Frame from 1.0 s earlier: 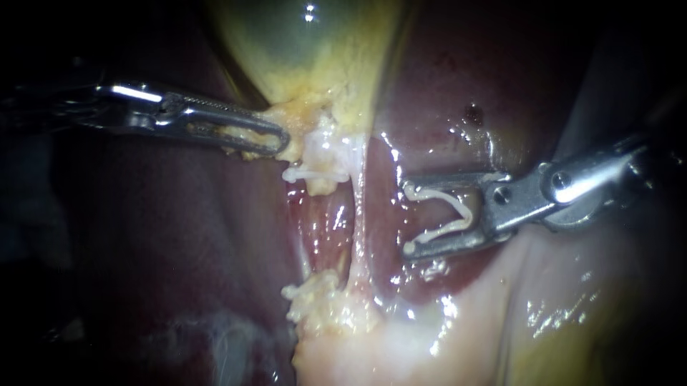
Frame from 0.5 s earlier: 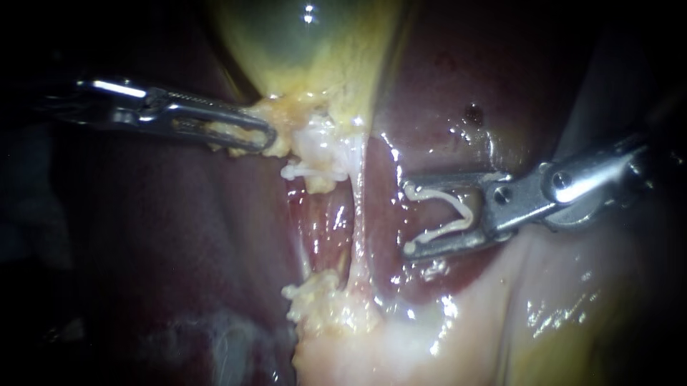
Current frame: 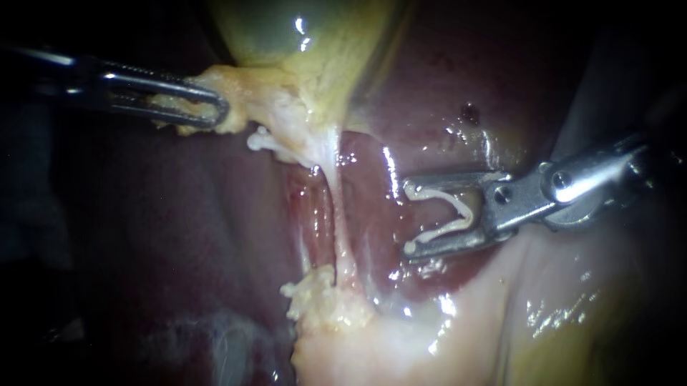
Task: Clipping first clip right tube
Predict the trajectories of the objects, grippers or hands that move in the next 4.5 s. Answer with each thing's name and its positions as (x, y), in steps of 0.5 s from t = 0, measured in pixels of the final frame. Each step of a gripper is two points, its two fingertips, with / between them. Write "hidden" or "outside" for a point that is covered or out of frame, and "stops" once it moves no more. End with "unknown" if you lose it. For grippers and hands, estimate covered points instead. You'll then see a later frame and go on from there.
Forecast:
white surgical clip: (440, 217) (440, 217) (413, 232) (379, 239) (345, 250) (324, 254) (314, 280) (309, 287) (305, 288) (301, 289)
thin pink tissue tube: (338, 210) (327, 204) (327, 205) (328, 205) (328, 205) (326, 205) (319, 211) (316, 213) stops
left gripper: (229, 105)/(224, 116) (209, 85)/(205, 95) (212, 90)/(208, 101) (214, 93)/(210, 104) (216, 95)/(211, 106) (217, 96)/(212, 107) stops
right gripper: (404, 183)/(405, 256) (403, 183)/(404, 256) (380, 203)/(376, 270) (352, 212)/(343, 274) (322, 226)/(310, 283) (298, 232)/(286, 286) (282, 258)/(282, 313) (276, 268)/(278, 314) (271, 274)/(272, 307) (267, 280)/(266, 300)

